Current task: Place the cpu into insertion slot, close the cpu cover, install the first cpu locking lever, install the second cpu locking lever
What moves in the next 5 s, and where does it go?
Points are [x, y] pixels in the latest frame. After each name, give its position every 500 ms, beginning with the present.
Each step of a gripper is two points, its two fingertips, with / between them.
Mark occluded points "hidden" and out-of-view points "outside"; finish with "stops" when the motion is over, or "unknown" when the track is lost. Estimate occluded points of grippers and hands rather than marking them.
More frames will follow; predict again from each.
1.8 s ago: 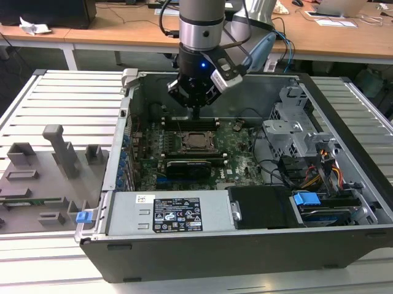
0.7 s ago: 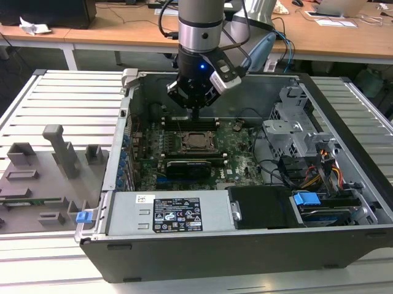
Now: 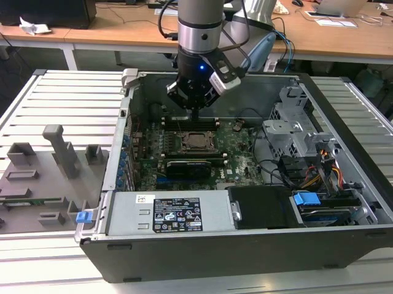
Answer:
gripper: [195, 121]/[194, 121] [194, 122]/[194, 122] [194, 122]/[194, 122] [193, 123]/[193, 123] [191, 123]/[190, 123] [186, 124]/[186, 124] [181, 124]/[181, 124] [175, 124]/[175, 124] [171, 122]/[171, 122] stops

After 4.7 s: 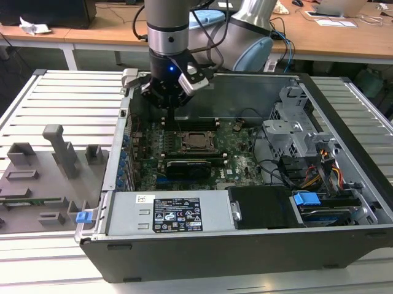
first metal CPU locking lever: [178, 124] [181, 123] [184, 123] [189, 124] [193, 126] stops
gripper: [172, 121]/[171, 121] [175, 120]/[175, 120] [181, 121]/[180, 121] [185, 121]/[184, 121] [188, 122]/[188, 122] [189, 120]/[189, 120] [191, 121]/[190, 121] [192, 123]/[192, 123] [194, 123]/[194, 123] [196, 124]/[196, 124] [197, 124]/[197, 124]

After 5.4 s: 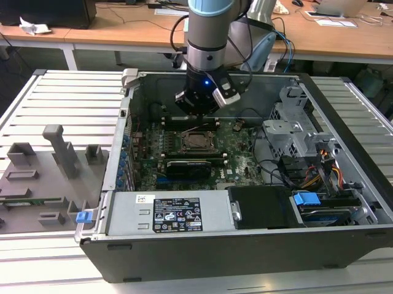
gripper: [199, 125]/[199, 125] [201, 126]/[200, 126] [202, 127]/[202, 127] [202, 129]/[202, 129] [203, 131]/[202, 131] [203, 133]/[203, 133] [203, 133]/[203, 133] stops

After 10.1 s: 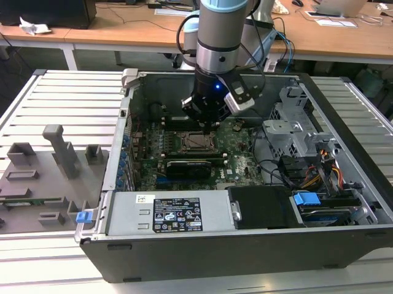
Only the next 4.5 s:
gripper: [207, 133]/[206, 133] [207, 136]/[207, 136] [207, 138]/[207, 138] [208, 139]/[207, 139] [208, 138]/[207, 138] [208, 139]/[208, 139] [208, 140]/[208, 140] [208, 143]/[208, 143] [204, 145]/[204, 145] [198, 146]/[198, 146]

